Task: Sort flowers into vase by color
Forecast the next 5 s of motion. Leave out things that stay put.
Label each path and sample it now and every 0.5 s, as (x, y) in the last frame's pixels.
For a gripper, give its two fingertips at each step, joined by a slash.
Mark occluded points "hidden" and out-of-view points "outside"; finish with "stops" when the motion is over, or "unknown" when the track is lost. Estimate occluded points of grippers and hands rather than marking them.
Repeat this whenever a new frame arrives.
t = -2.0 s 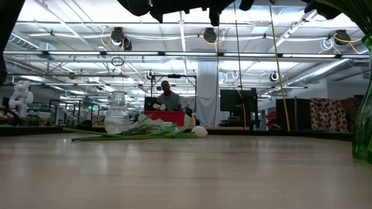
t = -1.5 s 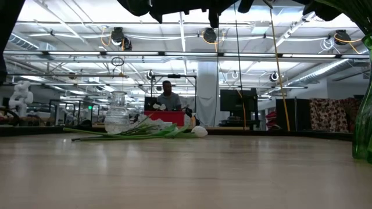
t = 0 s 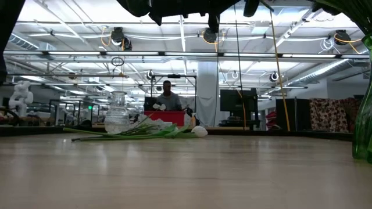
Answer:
long-stemmed purple flower: (266, 5) (224, 3) (190, 17) (185, 20) (180, 22) (177, 23) (177, 23) (177, 23) (180, 12) (180, 8) (180, 8)
robot's left gripper: outside (227, 10)/(227, 10) (190, 20)/(190, 20) (179, 23)/(179, 23) (176, 26)/(176, 26) (176, 26)/(176, 26) (177, 25)/(177, 25) (177, 25)/(177, 25) (188, 15)/(188, 4) outside outside

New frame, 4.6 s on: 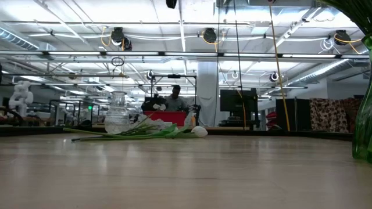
long-stemmed purple flower: (180, 8) (180, 8) (180, 8) (180, 9) (191, 9) (253, 5) (333, 10) (357, 16) hidden (360, 13) (360, 13)
robot's left gripper: outside outside outside outside (208, 2)/outside (255, 17)/outside (289, 24)/outside (331, 33)/outside (346, 59)/outside (336, 66)/outside (333, 65)/outside

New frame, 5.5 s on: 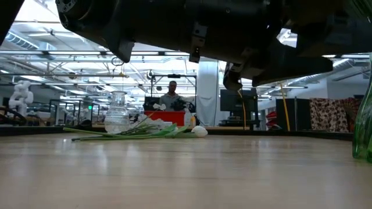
green glass vase: (365, 105) (365, 105) (369, 110) (369, 110) (369, 110) (369, 110) (369, 113) (370, 125) (371, 139) (371, 139) (370, 134)
robot's left gripper: (334, 63)/outside (329, 65)/(371, 44) (327, 71)/(368, 53) (326, 72)/(366, 54) (326, 72)/(366, 54) (326, 72)/(366, 54) (323, 73)/(361, 57) (319, 75)/(355, 61) (329, 67)/(371, 47) (366, 46)/outside (363, 59)/outside

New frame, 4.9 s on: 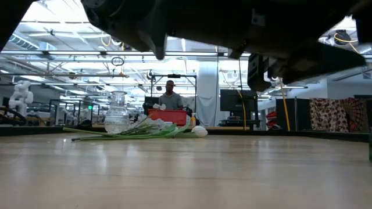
green glass vase: (371, 138) (369, 116) (367, 111) (367, 111) (367, 111) (367, 111) (366, 110) (363, 106) stops
robot's left gripper: (368, 55)/outside (352, 65)/outside (347, 67)/outside (347, 68)/outside (347, 68)/outside (357, 62)/outside (347, 74)/outside (328, 58)/outside (231, 58)/(252, 55) (197, 77)/(207, 87) (172, 98)/(175, 109)
robot's right gripper: outside outside outside outside outside/(356, 5) outside/(337, 21) (348, 21)/(327, 46) (329, 34)/(318, 51) (312, 67)/(311, 68) (310, 77)/(310, 77) (298, 87)/(298, 87)

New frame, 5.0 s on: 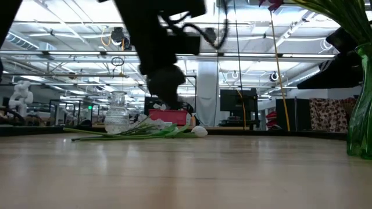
white tulip with green stem: (139, 133) (139, 133) (139, 133) (139, 133) (139, 133) (139, 133) (139, 133) (140, 133) (142, 133) (148, 119) (156, 82)
robot's left gripper: (172, 98)/(175, 109) (131, 90)/(138, 98) (141, 86)/(148, 95) (153, 116)/(156, 121) (153, 121)/(157, 124) (153, 126)/(156, 127) (151, 136)/(155, 139) (152, 138)/(155, 140) (156, 138)/(156, 138) (161, 122)/(162, 122) (174, 83)/(175, 83)
robot's right gripper: (298, 87)/(298, 87) (287, 74)/(287, 74) (288, 77)/(288, 77) (289, 79)/(289, 79) (293, 91)/(293, 91) stops

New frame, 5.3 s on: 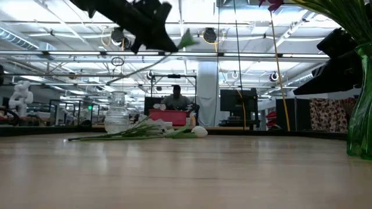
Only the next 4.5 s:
white tulip with green stem: (162, 56) (158, 30) (149, 13) (142, 17) (133, 24) (125, 33) (125, 44) (129, 57) (131, 67) (135, 75)
robot's left gripper: (177, 53)/(177, 52) (171, 19)/(172, 19) outside (151, 3)/(152, 2) (137, 12)/(138, 12) (128, 25)/(128, 25) (130, 38)/(130, 38) (135, 49)/(135, 49) (138, 61)/(138, 61) (140, 71)/(143, 71)
robot's right gripper: (294, 93)/(294, 93) (294, 93)/(294, 93) (295, 94)/(295, 94) (295, 95)/(295, 95) (294, 94)/(294, 94) (292, 92)/(292, 92) (291, 89)/(291, 89) (289, 85)/(289, 85) stops

